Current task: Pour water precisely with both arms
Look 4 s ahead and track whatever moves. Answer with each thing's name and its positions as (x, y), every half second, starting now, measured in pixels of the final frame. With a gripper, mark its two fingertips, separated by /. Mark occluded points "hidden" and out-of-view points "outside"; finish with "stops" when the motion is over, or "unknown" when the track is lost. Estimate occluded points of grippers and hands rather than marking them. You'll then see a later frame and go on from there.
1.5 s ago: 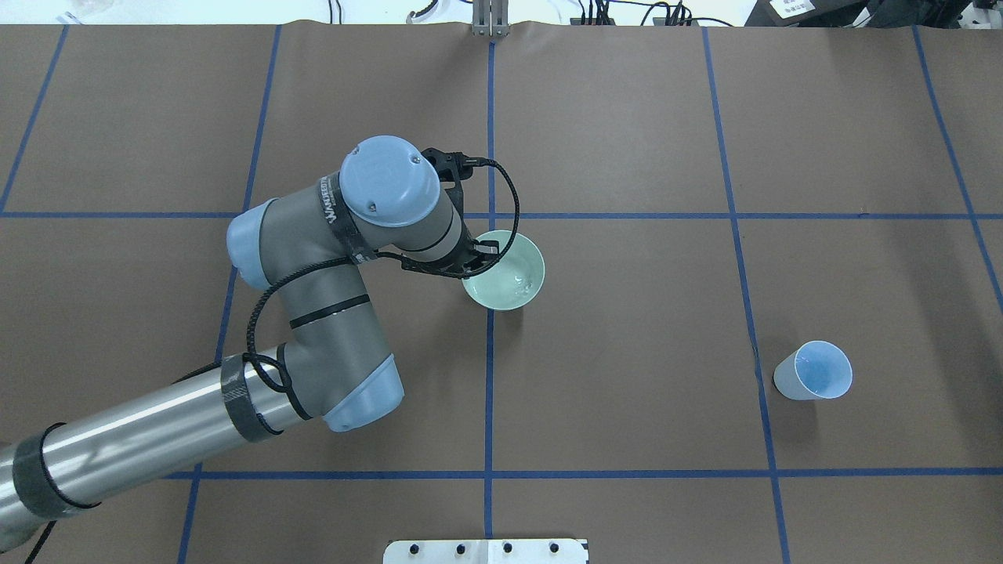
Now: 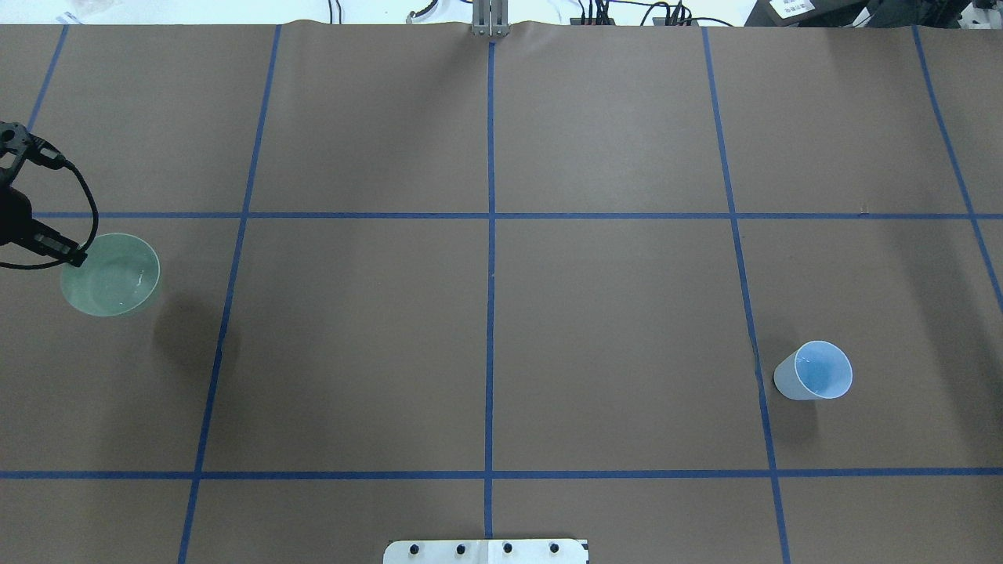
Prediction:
pale green bowl: (110, 274) (103, 276) (95, 278) stops
robot's left gripper: (79, 259)/(80, 259) (59, 262)/(60, 263) (50, 258)/(57, 262) outside/(23, 224) outside outside outside outside outside

